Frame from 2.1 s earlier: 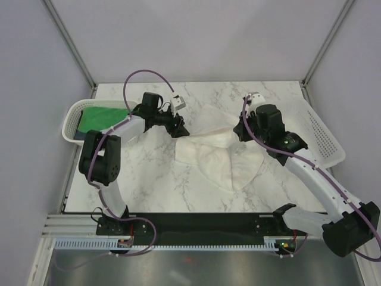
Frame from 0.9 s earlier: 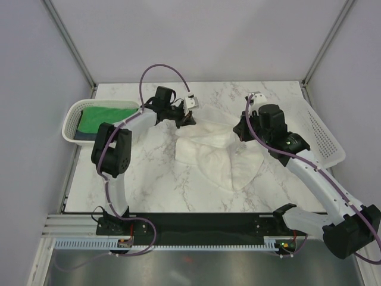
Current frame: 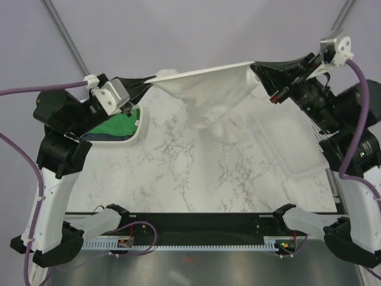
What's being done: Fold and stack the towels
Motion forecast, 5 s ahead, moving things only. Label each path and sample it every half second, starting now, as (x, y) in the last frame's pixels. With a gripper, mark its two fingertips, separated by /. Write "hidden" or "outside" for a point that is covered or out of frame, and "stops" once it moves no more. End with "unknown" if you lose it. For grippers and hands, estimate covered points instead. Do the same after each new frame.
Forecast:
white towel: (210, 100) (198, 156) (201, 157) (202, 157) (202, 157) (202, 157) (202, 157) (202, 157) (200, 141) (205, 127) (226, 144)
robot's left gripper: (156, 76)/(156, 76) (179, 125)/(179, 125) (186, 139)/(190, 141) (173, 131)/(178, 133) (168, 135)/(173, 137) (171, 140)/(176, 141) (175, 140)/(175, 140) (173, 131)/(173, 131) (163, 114)/(163, 114) (134, 91)/(134, 91) (95, 96)/(95, 96)
robot's right gripper: (256, 60)/(256, 60) (231, 137)/(231, 137) (236, 142)/(236, 142) (236, 138)/(236, 138) (235, 137)/(235, 137) (233, 139)/(233, 139) (234, 146)/(241, 145) (238, 150)/(238, 150) (244, 121)/(244, 121) (272, 90)/(272, 90) (314, 72)/(314, 72)

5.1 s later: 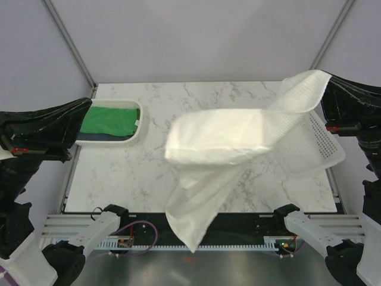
white towel: (229, 146) (243, 188) (238, 198) (229, 200) (227, 202) (226, 202) (226, 202) stops
robot's left gripper: (90, 95)/(90, 95) (161, 109)/(165, 113) (186, 132)/(192, 137) (177, 118)/(187, 124) (191, 125)/(191, 125) (187, 130)/(187, 130) (186, 131)/(186, 131) (181, 129)/(181, 129) (168, 132)/(168, 132) (164, 134)/(164, 134) (165, 134)/(165, 134)
robot's right gripper: (318, 68)/(318, 68) (244, 97)/(244, 97) (211, 106)/(211, 106) (191, 103)/(191, 103) (185, 113)/(192, 107) (207, 121)/(212, 115) (203, 130)/(204, 120) (196, 140)/(199, 130) (194, 140)/(200, 131) (202, 134)/(210, 129) (199, 139)/(205, 135)

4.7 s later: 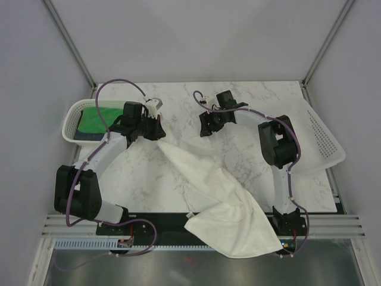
white towel: (224, 202) (223, 200) (222, 194) (223, 191) (225, 188) (226, 188) (226, 186) (212, 104) (206, 91) (203, 110) (198, 125)
robot's left gripper: (164, 134)/(164, 134) (166, 135)/(166, 135) (165, 133)/(175, 132) (167, 120)/(178, 121) (176, 112)/(185, 113) (185, 113)/(193, 113) (194, 110)/(194, 110) (150, 26)/(150, 26) (130, 35)/(130, 35) (101, 74)/(101, 74) (115, 34)/(115, 34)
robot's right gripper: (201, 136)/(208, 131) (203, 138)/(203, 138) (227, 122)/(227, 122) (237, 125)/(237, 125) (244, 125)/(244, 125) (249, 126)/(249, 126) (250, 123)/(250, 123) (268, 35)/(268, 35) (272, 25)/(272, 25) (309, 66)/(309, 66) (288, 18)/(288, 18)

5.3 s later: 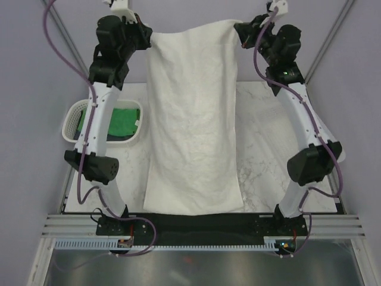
white towel: (193, 122) (192, 106) (193, 103) (197, 128) (196, 145) (195, 124) (198, 100) (198, 104) (197, 119) (197, 122) (196, 125)
robot's left gripper: (150, 28)/(150, 28) (158, 30)/(158, 30) (159, 42)/(159, 42) (104, 75)/(104, 75) (95, 80)/(95, 80) (145, 15)/(145, 15) (163, 16)/(163, 16) (168, 51)/(168, 51) (164, 87)/(164, 87) (165, 103)/(165, 103) (167, 121)/(167, 121)
robot's right gripper: (238, 24)/(238, 24) (234, 27)/(234, 27) (237, 38)/(237, 38) (295, 79)/(295, 79) (311, 74)/(311, 74) (264, 5)/(264, 5) (247, 9)/(247, 9) (237, 48)/(237, 48) (231, 89)/(231, 89) (232, 105)/(232, 105) (232, 126)/(232, 126)

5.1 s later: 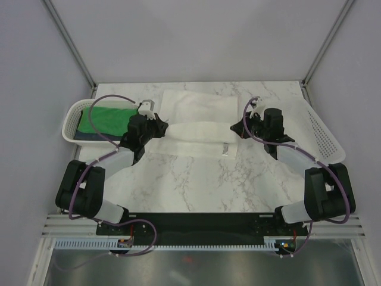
white towel: (196, 126) (196, 128) (196, 129) (196, 129) (196, 129) (197, 129) (197, 131) (198, 134) stops
robot's left gripper: (167, 123)/(167, 123) (161, 123)/(168, 122) (155, 135)/(166, 132) (160, 141)/(167, 140) (155, 149)/(161, 146) (147, 156)/(156, 152) (151, 152)/(154, 151) (157, 161)/(158, 161) (154, 139)/(163, 135) (151, 142)/(161, 138) (152, 145)/(162, 142)
robot's right gripper: (232, 127)/(232, 127) (231, 139)/(231, 139) (230, 144)/(231, 144) (233, 141)/(237, 141) (240, 138)/(244, 140) (238, 158)/(243, 162) (233, 161)/(238, 165) (241, 167)/(241, 167) (236, 140)/(247, 142) (226, 143)/(235, 144) (224, 143)/(232, 143)

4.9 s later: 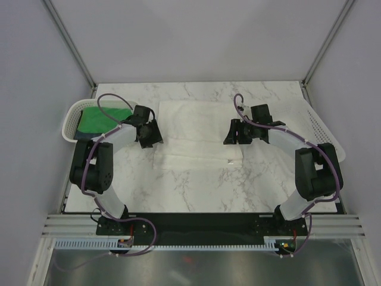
robot's left gripper: (152, 145)/(162, 142) (165, 139)/(172, 137) (168, 141)/(174, 140) (152, 155)/(159, 153) (155, 109)/(163, 108) (159, 107)/(166, 106) (160, 107)/(168, 107) (160, 104)/(168, 103) (161, 105)/(168, 105) stops
robot's right gripper: (224, 143)/(232, 143) (225, 143)/(231, 143) (226, 141)/(231, 141) (233, 157)/(240, 157) (237, 119)/(244, 120) (233, 112)/(240, 113) (233, 112)/(239, 112) (231, 109)/(236, 109) stops

